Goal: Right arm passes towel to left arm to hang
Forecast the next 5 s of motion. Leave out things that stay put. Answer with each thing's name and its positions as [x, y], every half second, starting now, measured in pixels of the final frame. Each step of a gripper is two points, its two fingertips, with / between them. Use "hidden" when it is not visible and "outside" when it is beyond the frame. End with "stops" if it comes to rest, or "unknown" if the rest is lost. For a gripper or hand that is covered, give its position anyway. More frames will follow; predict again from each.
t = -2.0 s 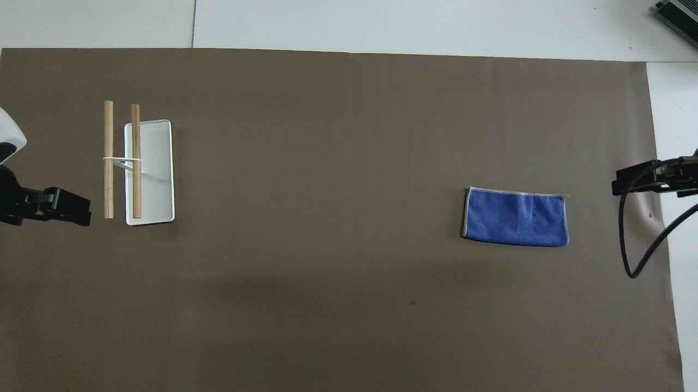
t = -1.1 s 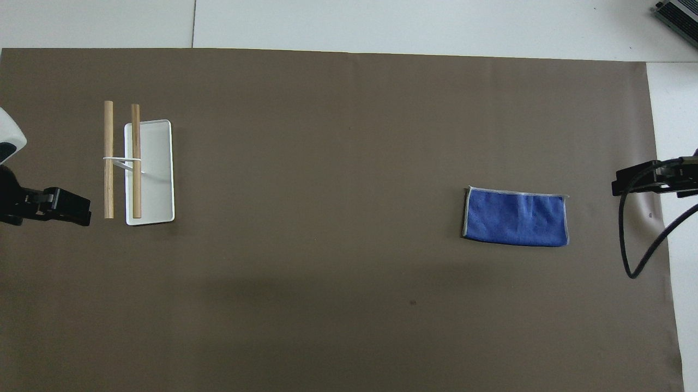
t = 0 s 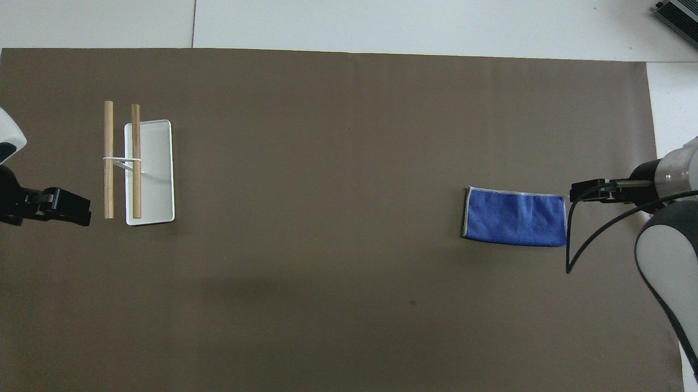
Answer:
blue towel: [516, 218] [516, 218] [515, 218] [512, 216] [503, 210] [475, 184] [439, 161] [396, 149] [352, 142] [323, 139] [308, 137]
robot's left gripper: [83, 218]/[19, 218] [83, 218]/[19, 218] [83, 218]/[19, 218] [83, 218]/[19, 218] [83, 218]/[19, 218] [83, 218]/[19, 218] [83, 218]/[19, 218] [91, 211]/[27, 210] [147, 168]/[98, 195] [213, 126]/[199, 174] [244, 113]/[247, 164]
robot's right gripper: [622, 197]/[572, 195] [557, 194]/[518, 192] [542, 211]/[506, 208] [525, 211]/[508, 209] [514, 203]/[512, 203] [491, 176]/[489, 175] [449, 152]/[448, 151] [408, 133]/[408, 131] [371, 127]/[371, 125] [334, 127]/[335, 125] [327, 126]/[328, 123]

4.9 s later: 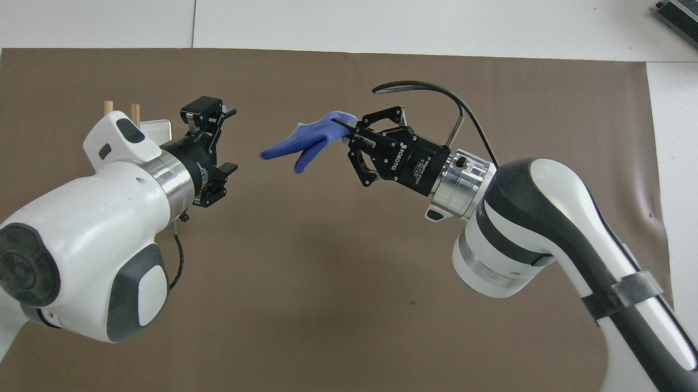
blue towel: [311, 138] [299, 134] [300, 132] [252, 148] [208, 155] [162, 142] [115, 138] [123, 142] [124, 143] [132, 142] [133, 142]
robot's left gripper: [227, 111]/[229, 162] [263, 114]/[270, 163] [265, 127]/[266, 134] [234, 120]/[235, 121] [196, 120]/[196, 122] [106, 114]/[106, 115] [37, 122]/[37, 123] [71, 152]/[72, 153] [62, 138]/[63, 157] [40, 101]/[33, 147] [53, 107]/[21, 150]
robot's right gripper: [331, 125]/[332, 122] [318, 120]/[319, 117] [318, 118]/[319, 116] [321, 125]/[327, 110] [372, 141]/[363, 100] [453, 132]/[418, 116] [546, 144]/[498, 134] [614, 177]/[557, 164] [656, 194]/[596, 181] [647, 200]/[587, 189] [629, 206]/[574, 195]

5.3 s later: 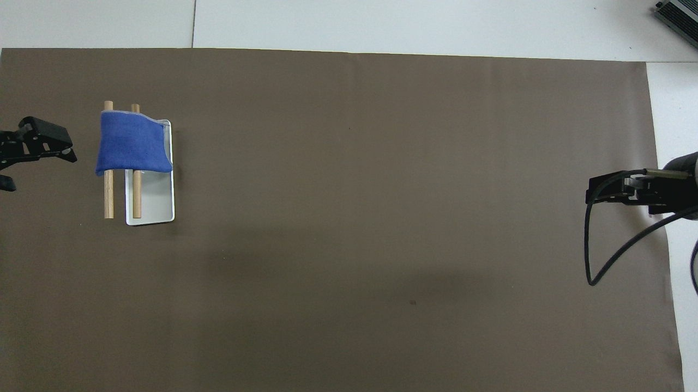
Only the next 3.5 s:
robot's left gripper: [68, 157]/[10, 183] [50, 165]/outside [50, 174]/outside [63, 178]/outside [65, 185]/outside stops
robot's right gripper: [651, 207]/[592, 197] [663, 204]/[602, 194] [677, 208]/[617, 195] [675, 208]/[615, 195] [674, 207]/[614, 195] [669, 208]/[609, 197] stops

